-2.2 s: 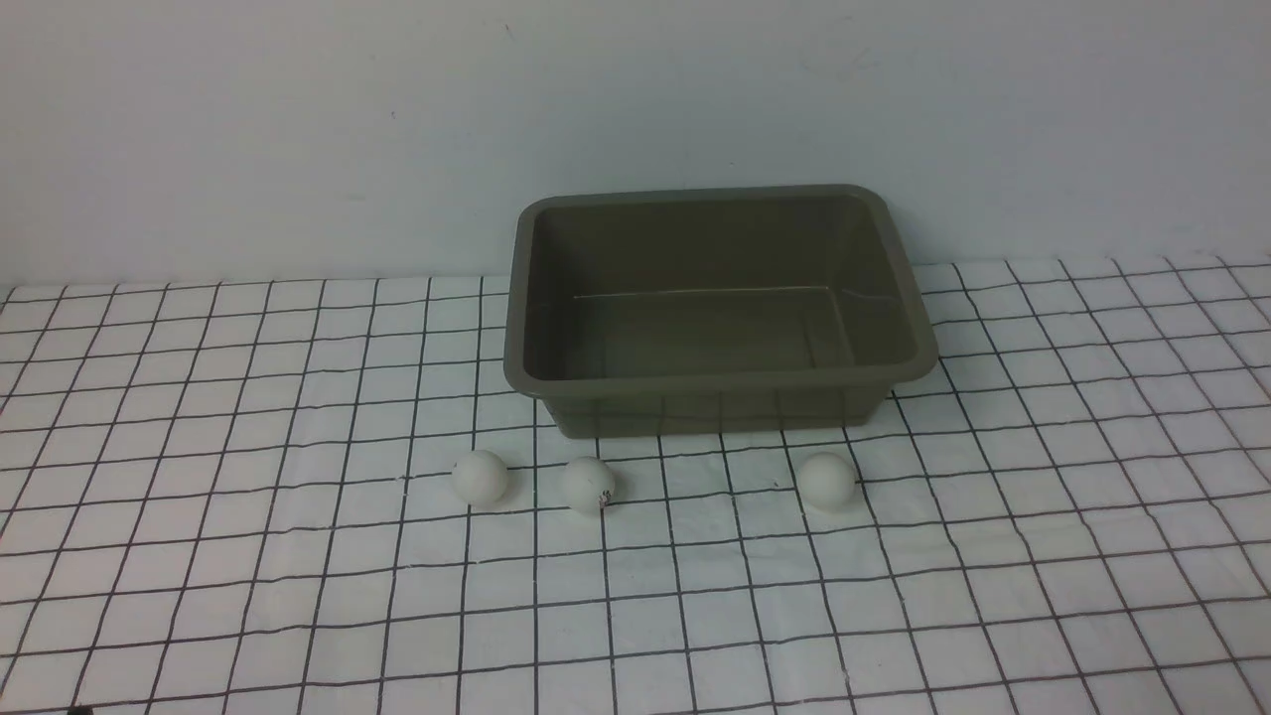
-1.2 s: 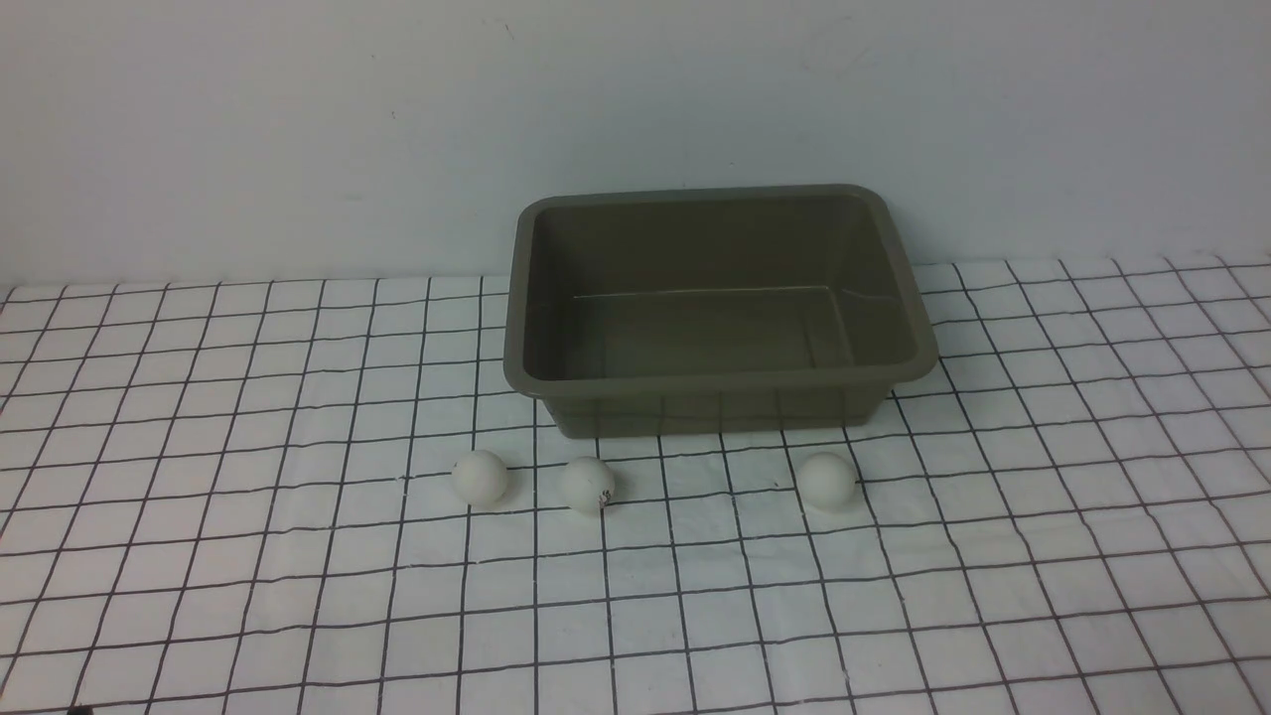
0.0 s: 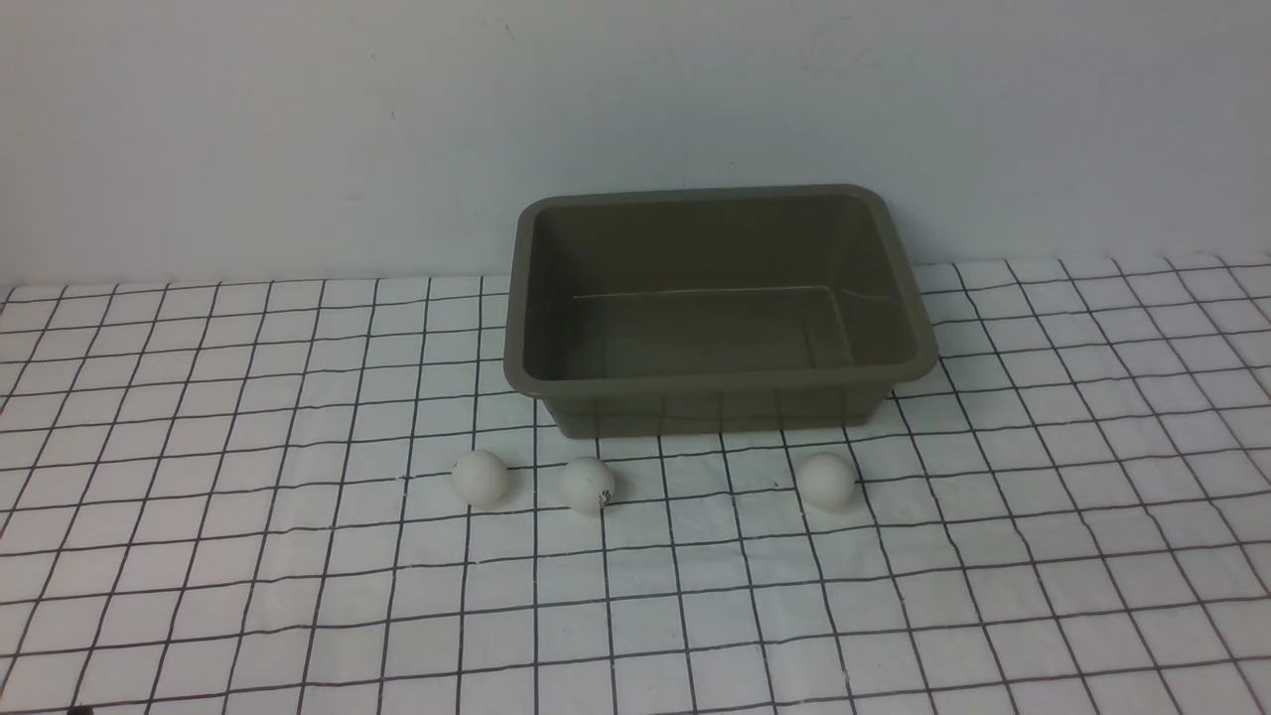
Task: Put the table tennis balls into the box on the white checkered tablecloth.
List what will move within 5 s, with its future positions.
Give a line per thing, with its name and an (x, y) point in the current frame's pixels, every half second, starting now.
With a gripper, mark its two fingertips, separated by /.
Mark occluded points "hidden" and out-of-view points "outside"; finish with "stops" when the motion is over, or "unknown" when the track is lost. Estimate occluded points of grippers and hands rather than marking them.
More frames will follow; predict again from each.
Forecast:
robot's left gripper: outside outside outside/(78, 713) outside/(4, 596) outside/(15, 550) (100, 473)/(199, 479) (300, 378)/(374, 400) (424, 414)/(464, 462) (438, 439)/(484, 475) (450, 461)/(493, 501) (461, 454)/(492, 482)
robot's right gripper: outside outside outside outside outside outside (1184, 642)/(1267, 608) (1165, 622)/(1244, 585) (1161, 632)/(1239, 594) stops

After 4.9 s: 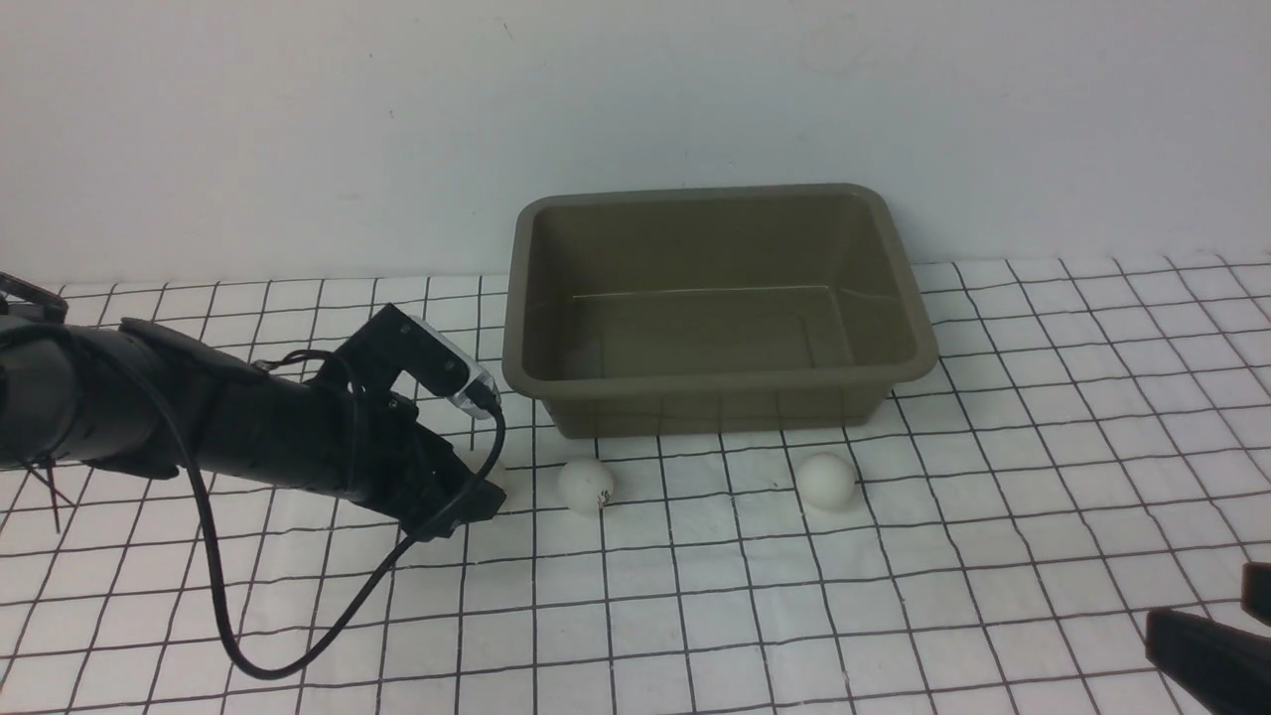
white table tennis ball: hidden hidden (510, 294) (548, 322) (619, 366) (776, 353) (833, 331) (827, 314) (827, 317) (824, 327) (822, 334)
robot's left gripper: (456, 462)/(494, 498) (465, 438)/(492, 464) (472, 330)/(503, 359) (519, 237)/(548, 268) (529, 237)/(573, 273) (451, 334)/(493, 369) (478, 475)/(524, 503) (491, 491)/(522, 510) (456, 571)/(482, 585) (557, 489)/(608, 513) (537, 488)/(590, 511)
robot's right gripper: (1161, 633)/(1239, 594) (1161, 630)/(1239, 591) (1158, 619)/(1235, 581) (1158, 616)/(1236, 578) (1158, 617)/(1236, 576) (1146, 646)/(1220, 600) (1151, 631)/(1227, 585) (1148, 627)/(1224, 576) (1143, 642)/(1216, 586) stops

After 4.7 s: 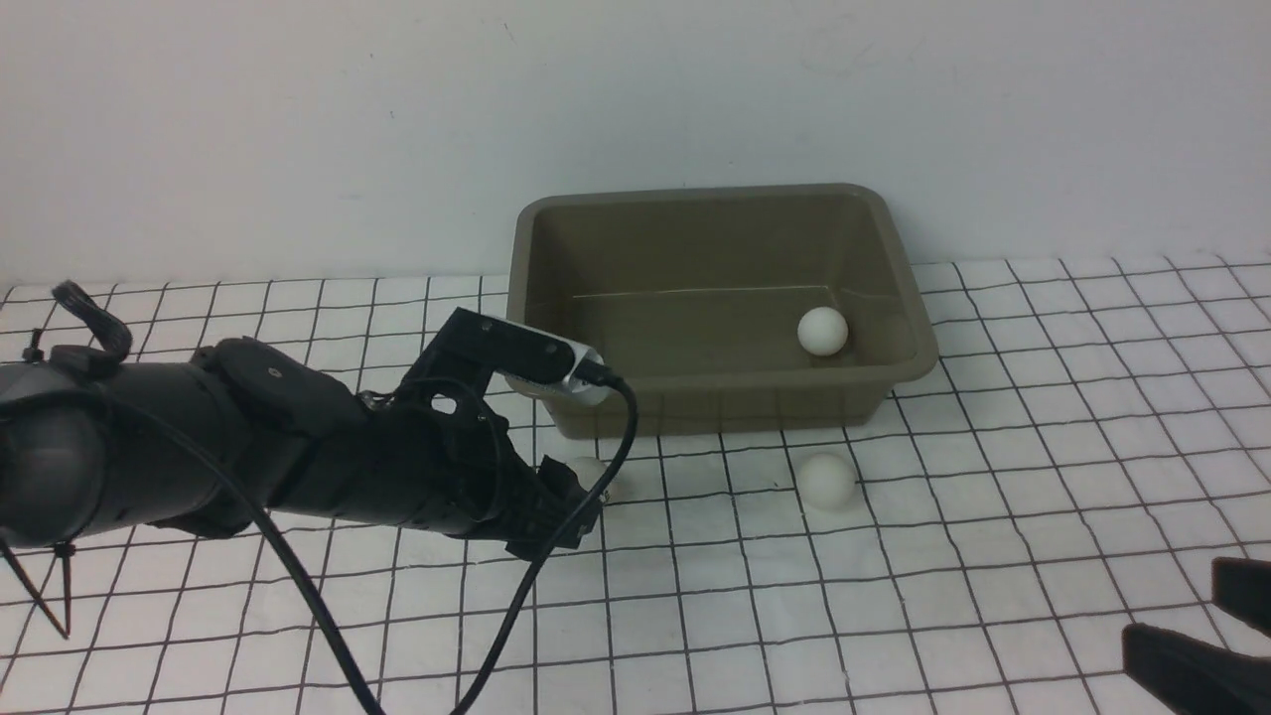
white table tennis ball: (588, 485) hidden hidden (659, 477) (650, 361) (626, 327) hidden (685, 342) (717, 353) (743, 375) (736, 365)
robot's left gripper: (542, 491)/(595, 517) (557, 467)/(609, 489) (570, 472)/(620, 493) (578, 486)/(615, 505) (659, 390)/(694, 417) (606, 262)/(651, 297) (555, 258)/(621, 304) (802, 452)/(872, 513) (447, 672)/outside (326, 407)/(406, 447) (322, 398)/(402, 438)
robot's right gripper: (1137, 644)/(1209, 589) (1135, 642)/(1208, 587) (1135, 642)/(1208, 587) (1135, 641)/(1207, 587) (1134, 643)/(1206, 588) (1150, 609)/(1227, 552) (1124, 528)/(1200, 480) (1150, 436)/(1232, 385) (1149, 433)/(1231, 383) (1043, 438)/(1107, 411) (888, 420)/(940, 392)

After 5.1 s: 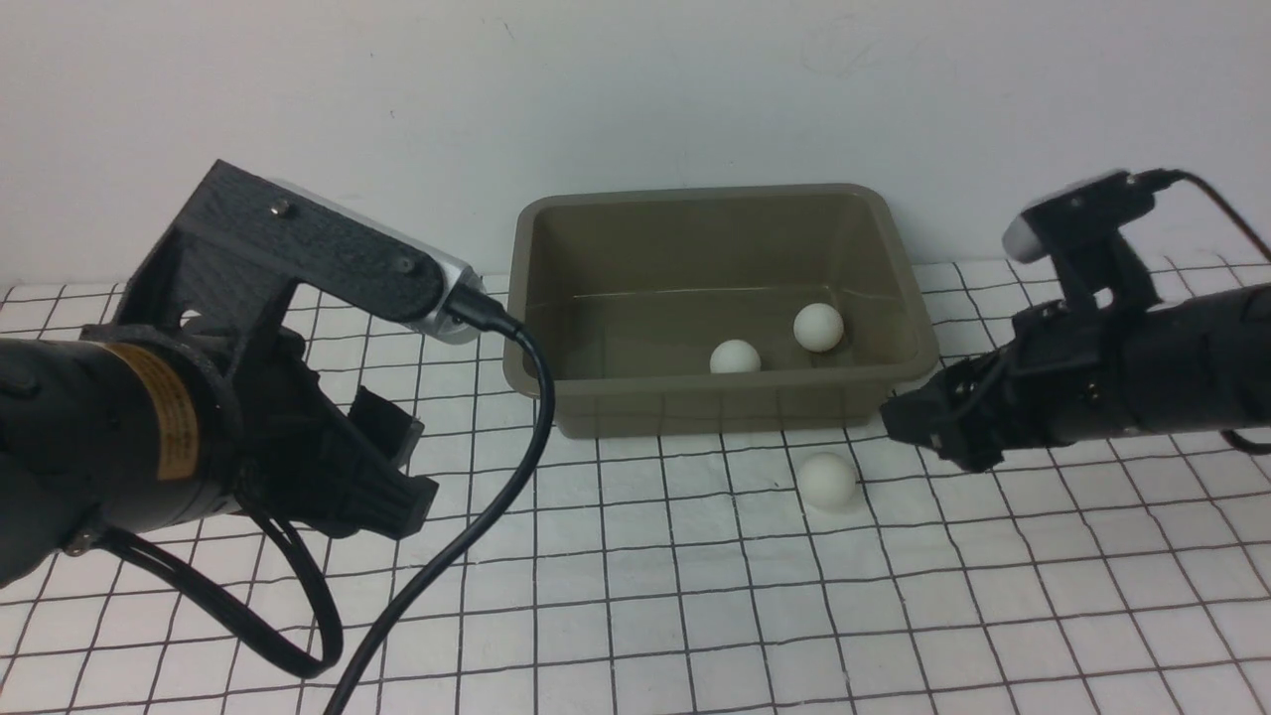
white table tennis ball: (735, 363) (705, 353) (675, 344) (668, 345) (673, 347) (686, 349) stops
white table tennis ball: (826, 481) (826, 481) hidden hidden hidden hidden (757, 379) (760, 381) stops
robot's left gripper: (321, 398)/(402, 438) (321, 399)/(402, 438) (321, 399)/(402, 437) (320, 398)/(401, 437) (319, 397)/(401, 436) (319, 397)/(400, 436) (319, 396)/(400, 436) (319, 396)/(400, 436) (324, 391)/(405, 431) (348, 366)/(429, 406) (348, 366)/(429, 405)
robot's right gripper: (877, 427)/(929, 399) (835, 479)/(889, 451) (795, 472)/(857, 442) (790, 492)/(846, 470) (812, 457)/(850, 434) (770, 306)/(810, 286) (728, 296)/(784, 264) (964, 16)/outside outside outside outside

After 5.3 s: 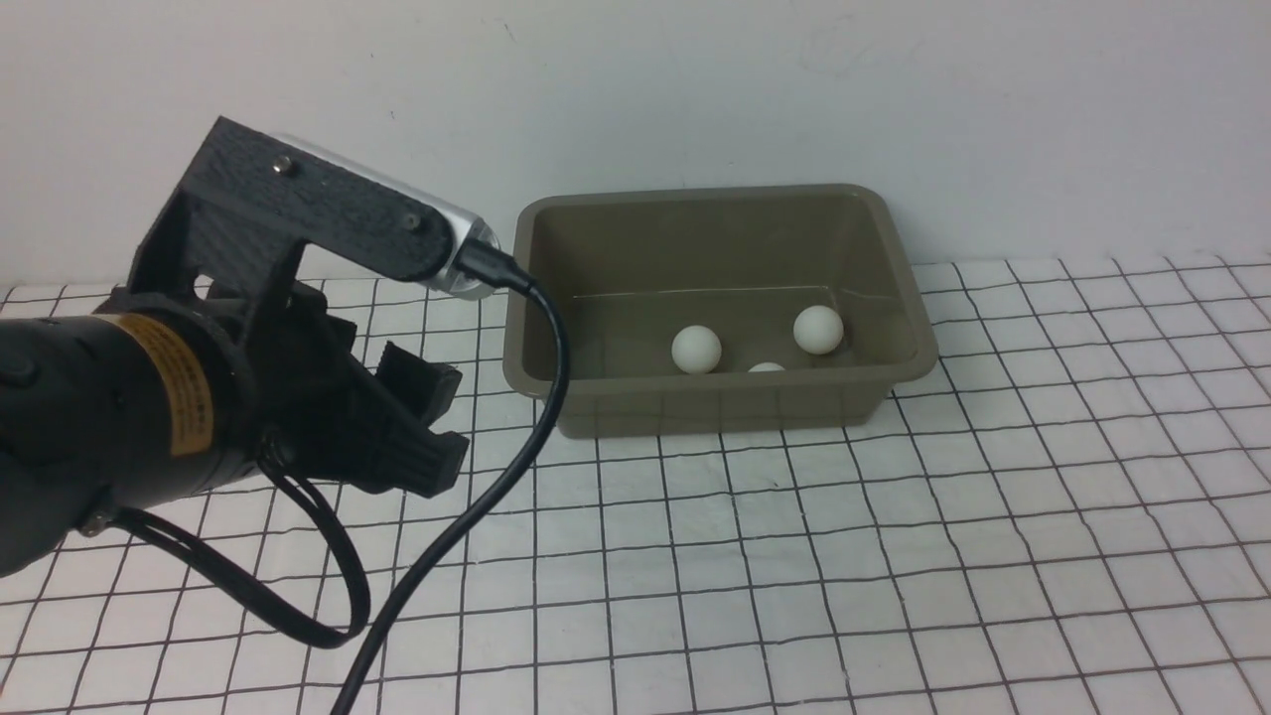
robot's left gripper: (363, 349)/(444, 388) (402, 312)/(483, 350) (423, 273)/(504, 314) (67, 211)/(181, 251) (49, 534)/(146, 561) (55, 689)/(147, 697) outside outside stops

